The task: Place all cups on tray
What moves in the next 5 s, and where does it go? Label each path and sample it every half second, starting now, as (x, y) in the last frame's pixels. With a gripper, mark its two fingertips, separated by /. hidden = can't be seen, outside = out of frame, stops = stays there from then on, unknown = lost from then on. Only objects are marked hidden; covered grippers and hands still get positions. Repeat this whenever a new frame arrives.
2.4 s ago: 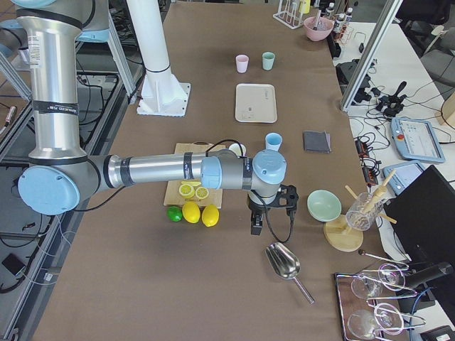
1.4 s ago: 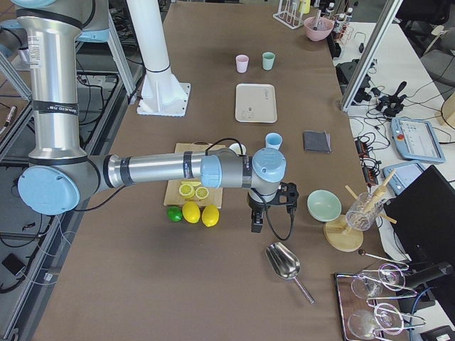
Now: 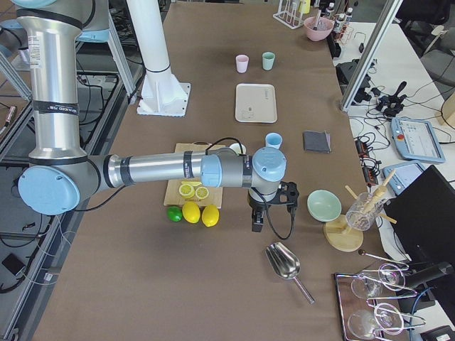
white cup: (237, 154) (237, 154) (237, 154) (237, 154) (237, 154) (237, 154) (236, 154) (236, 155) (238, 150) (245, 135) (252, 121)
robot's left gripper: outside/(265, 1) outside/(265, 0) outside outside (274, 1)/(273, 7) stops
robot's right gripper: (256, 202)/(255, 226) (256, 202)/(255, 226) (258, 199)/(259, 223) (267, 173)/(271, 195) (260, 145)/(263, 165) (248, 144)/(251, 161) (242, 148)/(244, 164) (239, 149)/(241, 164) (240, 156)/(241, 159) (244, 151)/(244, 151) (255, 118)/(255, 118)

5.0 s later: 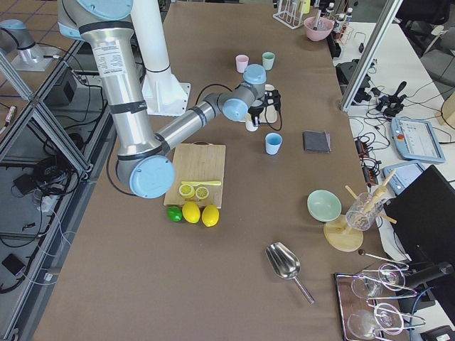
white cup: (252, 121) (250, 116) (249, 111) (248, 106) stops
robot's left gripper: (276, 0)/(274, 7) (276, 0)/(275, 7) outside/(276, 7) outside/(276, 7) outside/(277, 7) (279, 6)/(280, 12) (271, 22)/(273, 28) (255, 39)/(257, 46) (247, 48)/(248, 55) (244, 51)/(244, 57) (240, 56)/(240, 61)
robot's right gripper: (255, 119)/(255, 120) (255, 100)/(255, 100) (253, 102)/(253, 103) (249, 107)/(250, 107) (249, 108)/(249, 108) (249, 102)/(250, 111) (255, 96)/(256, 110) (262, 100)/(263, 114) (267, 103)/(267, 117) stops

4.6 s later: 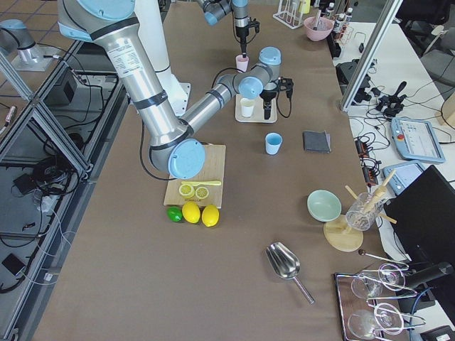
pink cup: (242, 63) (247, 62) (252, 60) (257, 58) (252, 69) (246, 79) hidden hidden hidden hidden hidden
robot's left gripper: (243, 51)/(243, 58) (240, 56)/(240, 61) (242, 56)/(242, 57) (257, 53)/(257, 53) (254, 62)/(254, 62) (246, 74)/(246, 75) (246, 78)/(246, 78) (244, 78)/(244, 80) (253, 66)/(253, 74) (261, 56)/(261, 64) (262, 52)/(262, 60)
robot's right gripper: (266, 104)/(266, 119) (266, 105)/(266, 119) (266, 103)/(266, 118) (265, 105)/(265, 120) (265, 106)/(265, 121) (266, 107)/(266, 122) (266, 107)/(266, 122) (267, 107)/(266, 122) (269, 108)/(269, 123) (280, 122)/(280, 137) (276, 135)/(277, 150)

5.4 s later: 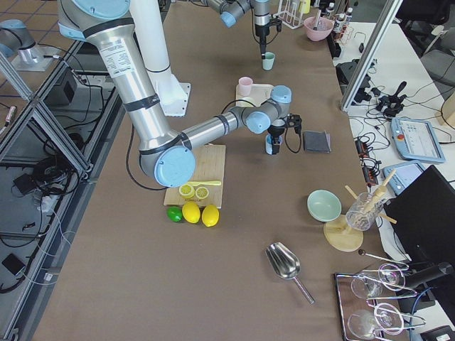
blue cup: (273, 143) (273, 143) (274, 131) (276, 116) (275, 105) (271, 103) (269, 102) stops
robot's left gripper: (263, 51)/(263, 58) (263, 51)/(263, 58) (264, 51)/(264, 58) (266, 48)/(266, 55) (274, 39)/(273, 47) (280, 36)/(279, 44) (280, 43)/(279, 51) (277, 45)/(276, 52) (272, 46)/(271, 53) (268, 53)/(267, 58) (268, 55)/(268, 57)
robot's right gripper: (272, 139)/(273, 154) (272, 143)/(273, 152) (274, 144)/(274, 144) (279, 122)/(279, 123) (275, 106)/(275, 107) (270, 105)/(270, 106) (269, 106)/(269, 106) stops

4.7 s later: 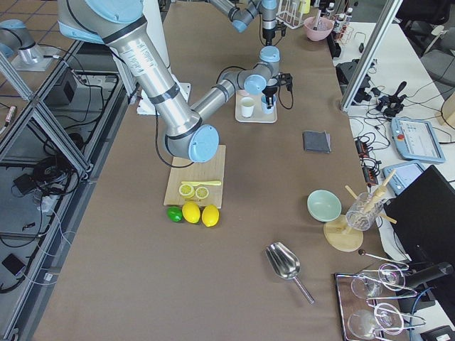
robot's left gripper: (268, 54)/(267, 58) (269, 55)/(269, 56) (271, 53)/(271, 53) (272, 52)/(272, 52) (273, 53)/(273, 53) (276, 54)/(276, 54) (271, 65)/(271, 65) (263, 76)/(263, 76) (261, 78)/(261, 78) (262, 79)/(262, 79) (269, 66)/(270, 72)
robot's right gripper: (269, 107)/(269, 108) (267, 108)/(267, 108) (268, 110)/(268, 110) (268, 109)/(268, 109) (267, 109)/(268, 110) (269, 101)/(271, 113) (278, 102)/(279, 115) (285, 110)/(287, 125) stops

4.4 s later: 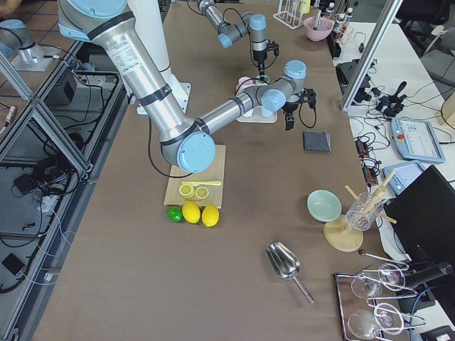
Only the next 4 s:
robot's left gripper: (262, 79)/(262, 79) (266, 70)/(267, 76) (283, 38)/(283, 45) (287, 13)/(287, 20) (279, 5)/(281, 12) outside outside outside outside
robot's right gripper: (285, 114)/(287, 129) (284, 110)/(286, 125) (282, 119)/(283, 135) (284, 142)/(286, 159) (283, 179)/(286, 198) (273, 214)/(277, 237) (264, 219)/(267, 245) (264, 207)/(265, 233) (265, 206)/(266, 231)

